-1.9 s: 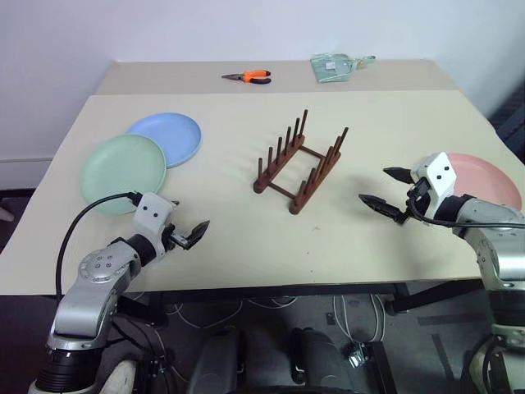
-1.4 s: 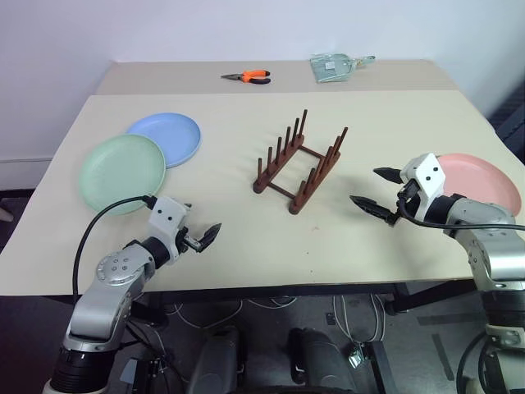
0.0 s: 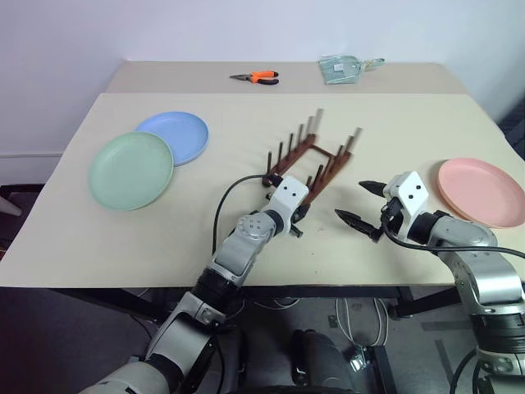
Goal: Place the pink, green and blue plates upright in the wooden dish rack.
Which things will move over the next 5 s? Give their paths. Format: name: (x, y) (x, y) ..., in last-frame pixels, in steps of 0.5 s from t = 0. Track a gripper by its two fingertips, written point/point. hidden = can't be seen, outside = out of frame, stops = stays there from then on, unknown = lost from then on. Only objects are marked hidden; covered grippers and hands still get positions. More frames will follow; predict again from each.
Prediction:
wooden dish rack: (309, 165) (333, 179) (332, 182) (330, 174) (331, 161) (330, 160) (326, 159) (330, 160) stops
pink plate: (483, 192) (483, 192) (477, 189) (472, 186) (475, 186) (479, 180) (475, 156) (420, 110) (394, 88) (388, 105) (387, 128)
green plate: (130, 171) (130, 171) (126, 173) (125, 174) (125, 174) (124, 174) (121, 176) (124, 174) stops
left gripper: (310, 204)/(291, 188) (305, 215)/(297, 199) (288, 233)/(283, 222) (304, 214)/(298, 206) (298, 195)/(293, 188) (302, 204)/(296, 195) (299, 208)/(294, 197) (294, 201)/(288, 191) (288, 202)/(282, 192) (289, 202)/(280, 190) (281, 203)/(260, 181)
right gripper: (335, 210)/(358, 183) (343, 216)/(367, 189) (367, 223)/(376, 213) (359, 206)/(364, 202) (372, 193)/(376, 190) (418, 186)/(418, 189) (450, 167)/(449, 175) (413, 107)/(415, 108) (398, 75)/(402, 73) (399, 78)/(403, 76) (395, 80)/(404, 74)

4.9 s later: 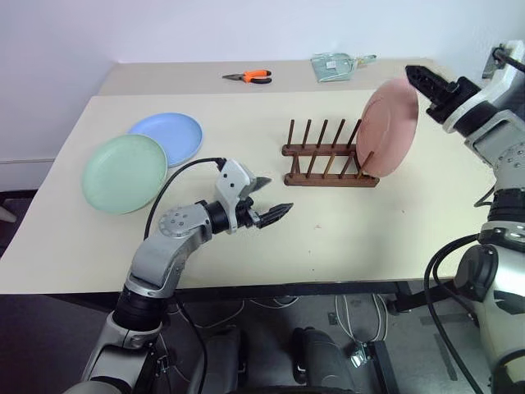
pink plate: (387, 128) (386, 129) (385, 130) (385, 130) (384, 130) (384, 129) (385, 130) (376, 128) stops
green plate: (125, 173) (132, 172) (139, 171) (152, 156) (234, 108) (280, 98) (315, 59) (329, 73) (335, 96) (338, 126) (338, 126)
blue plate: (164, 140) (163, 139) (162, 137) (161, 137) (159, 140) (159, 140) (160, 140) (154, 141) stops
left gripper: (294, 204)/(272, 180) (232, 202)/(215, 186) (169, 201)/(158, 193) (122, 182)/(115, 182) (185, 120)/(180, 125) (232, 103)/(217, 109) (195, 115)/(162, 122) (241, 178)/(213, 164) (253, 194)/(226, 176) (254, 194)/(224, 175) (153, 150)/(129, 158)
right gripper: (405, 68)/(414, 66) (356, 127)/(364, 109) (306, 186)/(313, 153) (266, 225)/(273, 179) (268, 193)/(271, 151) (280, 167)/(276, 146) (304, 106)/(314, 99) (320, 89)/(327, 87) (328, 97)/(335, 96) (332, 95)/(356, 87) (304, 74)/(328, 39)

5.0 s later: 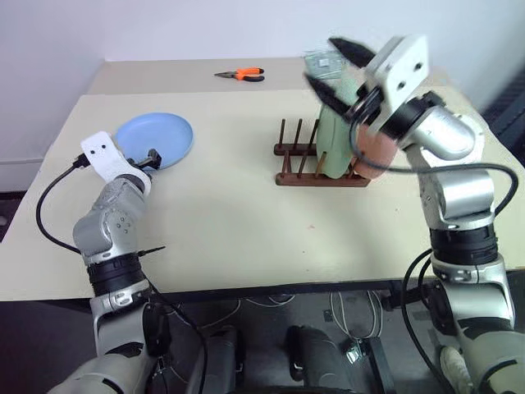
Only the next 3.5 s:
blue plate: (153, 141) (162, 132) (217, 83) (245, 88) (266, 67) (285, 53) (296, 83) (295, 112)
left gripper: (153, 150)/(129, 158) (157, 152)/(150, 156) (184, 111)/(176, 114) (207, 117)/(199, 119) (160, 111)/(139, 119) (155, 138)/(125, 141) (231, 193)/(207, 180) (234, 195)/(210, 181)
right gripper: (304, 74)/(328, 39) (259, 160)/(272, 130) (264, 179)/(276, 135) (270, 162)/(269, 142) (269, 130)/(268, 122) (274, 92)/(280, 88) (288, 84)/(294, 83) (289, 97)/(298, 95)

